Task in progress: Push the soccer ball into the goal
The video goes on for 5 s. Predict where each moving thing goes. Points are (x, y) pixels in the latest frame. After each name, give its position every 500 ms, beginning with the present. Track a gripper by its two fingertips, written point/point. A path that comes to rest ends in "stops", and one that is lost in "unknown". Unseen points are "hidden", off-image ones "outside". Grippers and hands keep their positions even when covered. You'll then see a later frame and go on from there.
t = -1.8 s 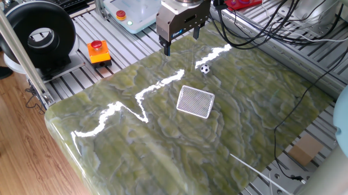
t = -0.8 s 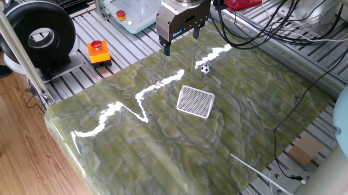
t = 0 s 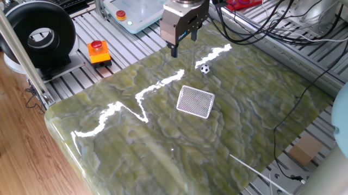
gripper: (184, 46)/(185, 45) (186, 47)/(187, 46) (189, 47)/(190, 46) (188, 47)/(188, 46) (186, 49)/(187, 48) (186, 51)/(187, 49) (186, 51)/(187, 49) (183, 52)/(184, 51) (185, 51)/(186, 50) (185, 51)/(186, 50) (184, 38)/(185, 37)

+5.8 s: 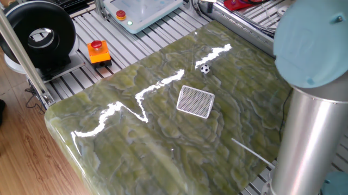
gripper: (208, 11)/(208, 10) (217, 11)/(218, 10) (212, 23)/(212, 22) (211, 28)/(212, 27) (211, 30)/(212, 29) (213, 30)/(214, 29) (210, 29)/(210, 27) (206, 28)/(206, 26) (203, 28)/(204, 27) (198, 29)/(198, 28) (194, 36)/(195, 35)

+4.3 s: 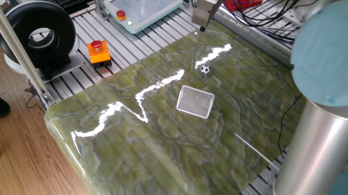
gripper: (202, 29)/(203, 27) (194, 32)/(195, 31) (196, 42)/(197, 41) (202, 48)/(203, 47) (208, 48)/(208, 47) (204, 49)/(205, 48) (204, 54)/(205, 53) (208, 56)/(208, 55) (208, 60)/(208, 59) (208, 62)/(209, 61) (207, 65)/(208, 64)

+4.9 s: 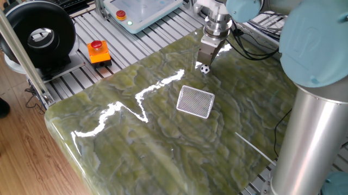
small black and white soccer ball: (205, 69) (206, 70) (206, 73) (207, 75) (207, 77) (207, 79) (207, 80) (206, 82) (205, 84) (203, 89) (203, 95)
gripper: (208, 64)/(209, 63) (207, 65)/(208, 64) (205, 67)/(206, 65) (204, 68)/(205, 67) (204, 71)/(205, 70) (207, 73)/(208, 72) (208, 75)/(208, 74) (208, 78)/(208, 77) (206, 80)/(206, 78) (203, 81)/(204, 80) (207, 80)/(207, 79)

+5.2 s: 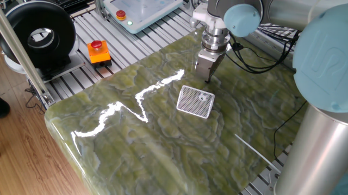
gripper: (209, 78)/(209, 77) (206, 82)/(207, 81) (206, 80)/(207, 79) (209, 74)/(210, 73) (207, 72)/(208, 71) (207, 68)/(208, 66) (205, 68)/(206, 67) (205, 68)/(205, 67) (203, 71)/(203, 70) (200, 75)/(200, 74) (198, 76)/(199, 75)

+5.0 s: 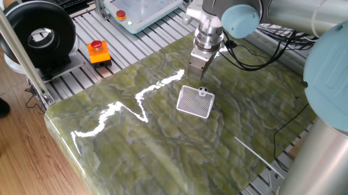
small black and white soccer ball: (203, 92) (203, 92) (203, 92) (203, 92) (203, 92) (203, 92) (203, 92) (203, 92) (202, 95) (202, 106) (206, 101)
gripper: (198, 77)/(199, 75) (199, 74)/(200, 73) (197, 74)/(198, 72) (199, 74)/(200, 73) (208, 79)/(209, 78) (210, 83)/(211, 82) (204, 83)/(205, 82) (204, 82)/(205, 80) (202, 83)/(203, 82) (197, 89)/(198, 88) (205, 76)/(205, 74)

